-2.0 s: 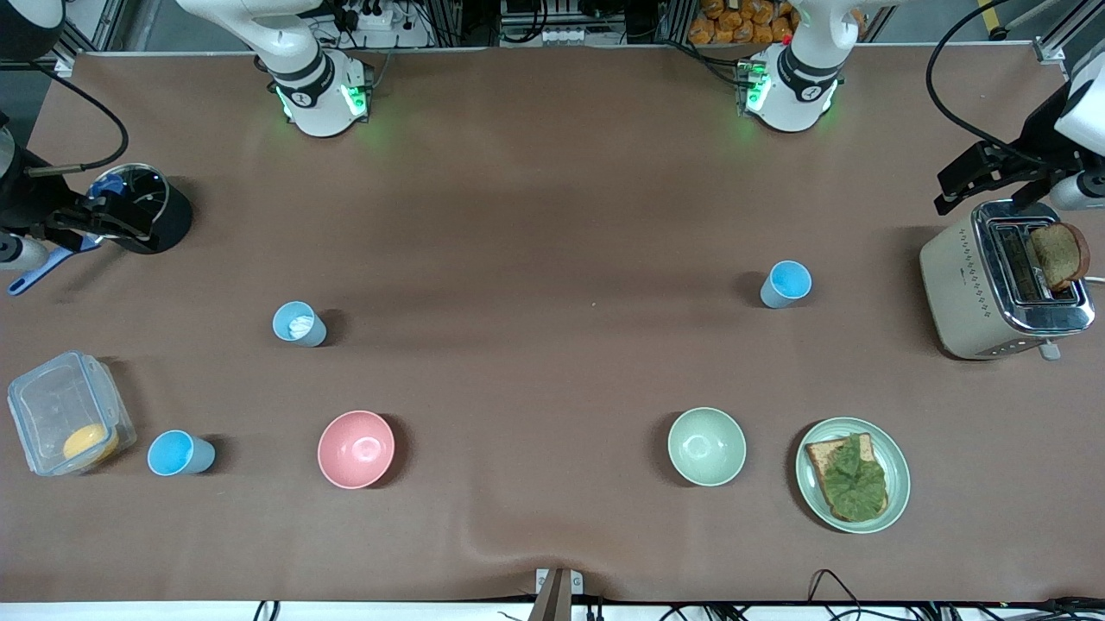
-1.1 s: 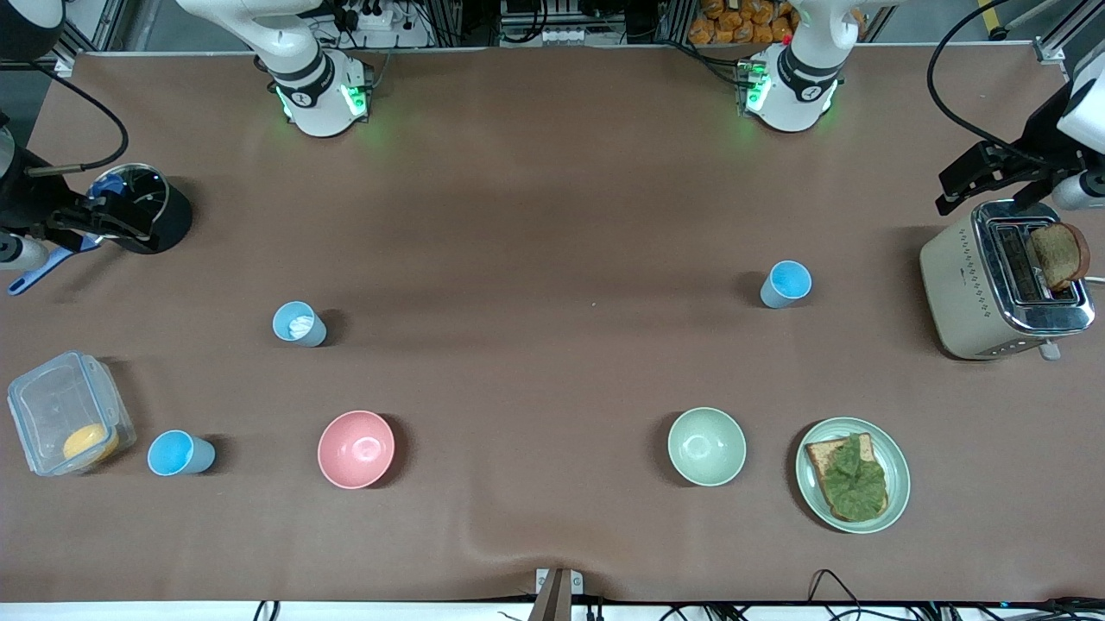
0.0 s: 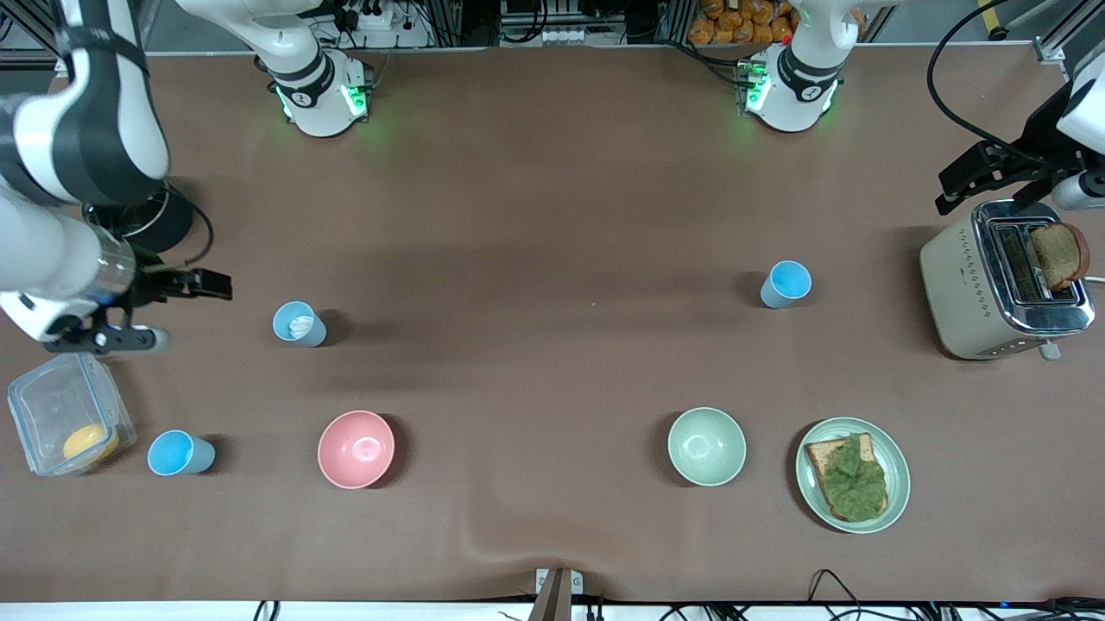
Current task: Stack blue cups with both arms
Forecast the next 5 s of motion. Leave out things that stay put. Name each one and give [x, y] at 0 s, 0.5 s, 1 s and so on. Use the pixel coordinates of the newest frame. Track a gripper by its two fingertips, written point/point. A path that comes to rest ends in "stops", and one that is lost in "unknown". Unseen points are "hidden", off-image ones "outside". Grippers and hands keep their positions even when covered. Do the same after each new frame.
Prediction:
blue cup with white contents: [300, 324] [300, 324] [300, 324] [300, 324] [314, 324] [370, 321] [501, 290] [560, 291] [575, 291] stops
robot's left gripper: [942, 209]/[1013, 204] [942, 209]/[1013, 204] [946, 210]/[1017, 204] [947, 210]/[1018, 204] [948, 210]/[1018, 204] [948, 210]/[1019, 204] [948, 210]/[1019, 204] [946, 211]/[1017, 205] [946, 212]/[1017, 206] [918, 219]/[988, 215] [864, 246]/[929, 243]
robot's right gripper: [169, 297]/[229, 295] [219, 322]/[270, 316] [239, 331]/[285, 323] [267, 331]/[289, 326] [293, 330]/[294, 330] [358, 325]/[360, 324] [485, 292]/[487, 292] [547, 296]/[549, 296] [550, 294]/[571, 294] [465, 279]/[518, 284] [263, 290]/[321, 294]

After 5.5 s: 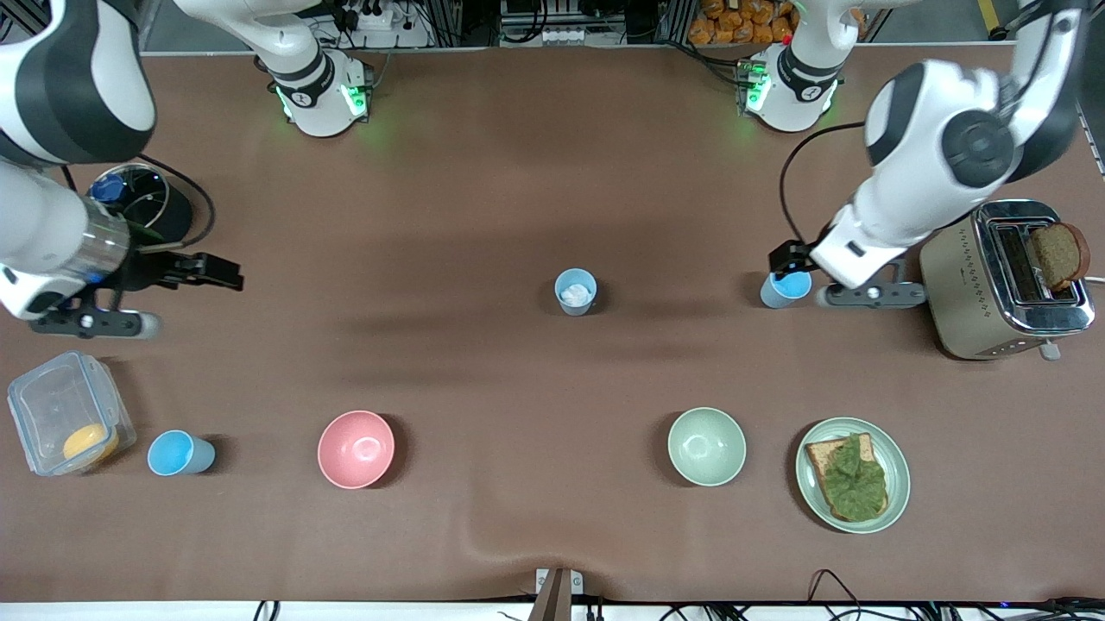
empty blue cup: [786, 285] [786, 285] [786, 285] [786, 284] [787, 283] [780, 283] [754, 283] [667, 263] [586, 257] [575, 278] [575, 279]
robot's left gripper: [779, 276]/[835, 275] [747, 270]/[796, 270] [741, 273]/[787, 273] [740, 277]/[776, 277] [765, 274]/[769, 274] [775, 279]/[777, 279] [742, 273]/[744, 273] [656, 249]/[658, 249] [588, 248]/[590, 247] [568, 267]/[570, 266] [561, 272]/[563, 272]
robot's right gripper: [178, 283]/[237, 284] [102, 264]/[170, 254] [88, 247]/[160, 236] stops

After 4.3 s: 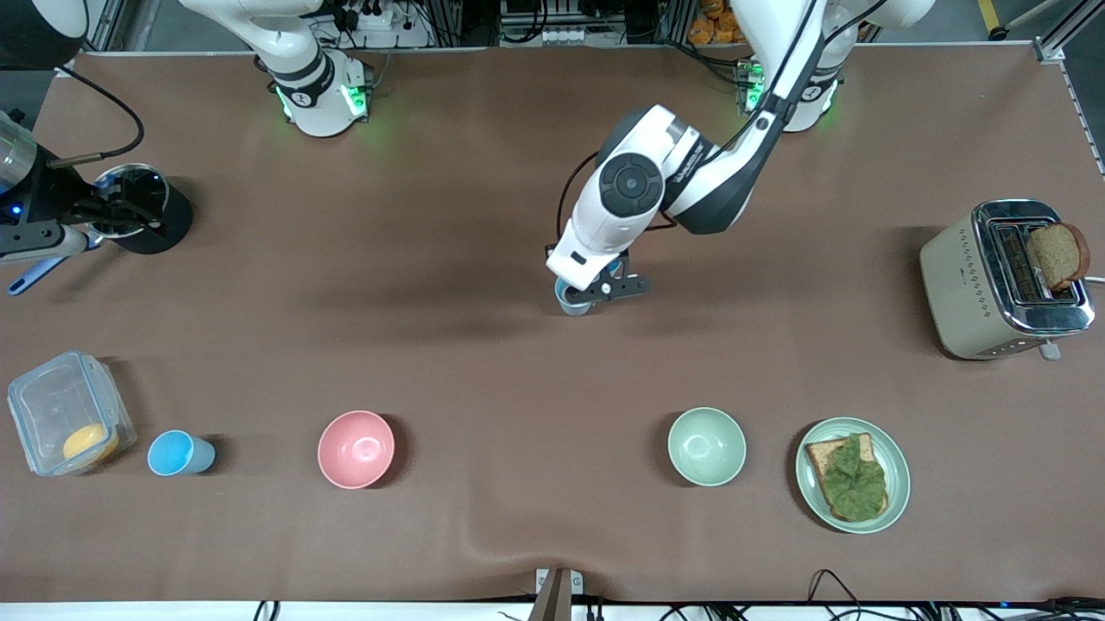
robot's left gripper: [575, 263]/[577, 263] [561, 269]/[564, 269] [561, 275]/[564, 275] [556, 275]/[561, 274] [544, 279]/[573, 274] [551, 277]/[603, 266] [677, 287]/[730, 274] [854, 266]/[916, 263] [898, 236]/[964, 236] [896, 221]/[962, 221] [902, 221]/[967, 221]

